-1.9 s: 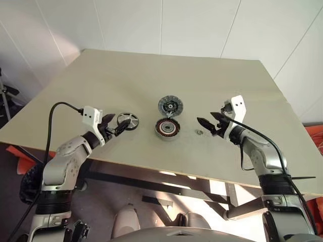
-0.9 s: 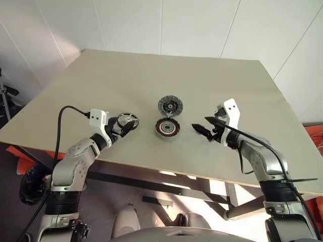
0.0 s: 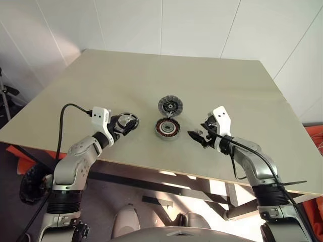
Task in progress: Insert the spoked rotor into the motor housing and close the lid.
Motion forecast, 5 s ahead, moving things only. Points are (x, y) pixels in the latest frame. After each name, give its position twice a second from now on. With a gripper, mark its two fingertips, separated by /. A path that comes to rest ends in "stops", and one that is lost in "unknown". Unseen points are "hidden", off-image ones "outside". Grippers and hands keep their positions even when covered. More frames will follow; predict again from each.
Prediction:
small metal bearing: (200, 133) (200, 133) (200, 132) (202, 130) (173, 121) (167, 127) (167, 126) (166, 126) (166, 127) hidden hidden
right gripper: (187, 131)/(200, 124) (192, 134)/(205, 128) (198, 132)/(203, 129) (199, 130)/(203, 128) (171, 121)/(174, 118) (165, 127)/(169, 124) (164, 126)/(168, 123) (164, 125)/(168, 123) (163, 126)/(167, 124) stops

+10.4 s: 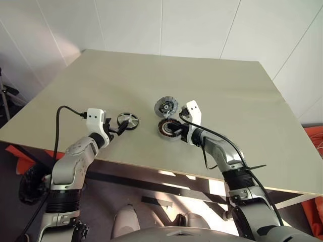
left gripper: (112, 118)/(128, 120) (111, 118)/(128, 120) (111, 118)/(127, 120) (112, 118)/(126, 120) (118, 116)/(127, 119) (124, 114)/(127, 117) (124, 116)/(126, 118) (126, 116)/(128, 119) (127, 115)/(130, 118) (128, 116)/(130, 119) (127, 119)/(128, 121)
right gripper: (167, 126)/(170, 124) (168, 123)/(171, 122) (168, 120)/(171, 119) (178, 108)/(181, 106) (183, 106)/(185, 104) (188, 104)/(190, 103) (188, 104)/(190, 102) (188, 106)/(190, 105) (188, 119)/(190, 118) (188, 123)/(189, 122) (187, 120)/(188, 119)

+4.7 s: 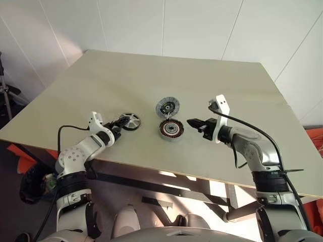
spoked rotor: (130, 122) (130, 122) (135, 120) (146, 119) (161, 118) (168, 117) (171, 121) (171, 124) (171, 125) (173, 124) (175, 126)
left gripper: (128, 116)/(130, 119) (126, 121)/(128, 123) (131, 122)/(131, 124) (142, 121)/(142, 123) (156, 119)/(155, 123) (163, 118)/(163, 123) (166, 122)/(166, 125) (167, 124)/(166, 127) (166, 123)/(165, 127) (169, 122)/(168, 126) (170, 124)/(169, 127)
right gripper: (187, 121)/(188, 119) (187, 120)/(188, 118) (188, 121)/(189, 119) (190, 123)/(192, 121) (191, 123)/(192, 121) (191, 123)/(193, 122) (193, 123)/(195, 122) (192, 127)/(194, 125) (190, 127)/(191, 126) stops

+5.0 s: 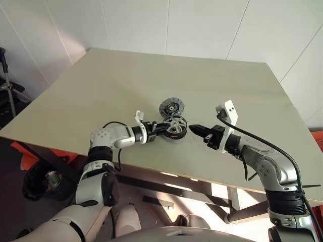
spoked rotor: (175, 126) (175, 127) (175, 129) (174, 130) (173, 130) (173, 130) (172, 129) (171, 129) (156, 126) (154, 124) (154, 124)
round motor housing: (174, 132) (174, 132) (174, 132) (174, 132) (173, 132) (173, 132) (172, 131) (171, 131) (156, 128) (154, 126) (154, 126)
round gray motor lid: (172, 108) (172, 108) (173, 109) (174, 109) (174, 109) (177, 109) (180, 109) (180, 109) (173, 115) stops
left gripper: (170, 124)/(169, 127) (171, 122)/(170, 126) (166, 120)/(164, 126) (155, 120)/(151, 126) (151, 115)/(148, 120) (145, 113)/(143, 117) (139, 110)/(138, 113) (124, 101)/(123, 103) (123, 99)/(122, 101) (122, 98)/(122, 100) (126, 99)/(126, 101)
right gripper: (188, 127)/(190, 126) (188, 127)/(189, 125) (186, 126)/(188, 125) (181, 126)/(183, 124) (172, 127)/(174, 126) (180, 128)/(182, 126) (189, 128)/(191, 127) (184, 133)/(186, 131) (164, 135)/(166, 133) (168, 130)/(170, 129) (181, 123)/(183, 122)

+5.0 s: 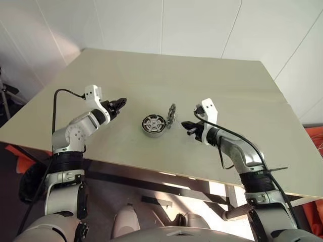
round gray motor lid: (171, 116) (172, 116) (170, 116) (161, 116) (153, 120) stops
left gripper: (126, 99)/(126, 101) (127, 100)/(127, 103) (127, 100)/(127, 103) (127, 104)/(126, 107) (134, 117)/(132, 120) (133, 117)/(132, 120) (132, 115)/(131, 118) (132, 114)/(130, 116) (130, 114)/(128, 116) (128, 114)/(127, 117) (127, 114)/(126, 117)
right gripper: (181, 123)/(183, 122) (182, 113)/(184, 111) (172, 114)/(174, 112) (164, 119)/(166, 117) (156, 124)/(158, 122) (158, 124)/(160, 122) (162, 122)/(164, 121) (159, 119)/(164, 116) (148, 120)/(159, 113) stops

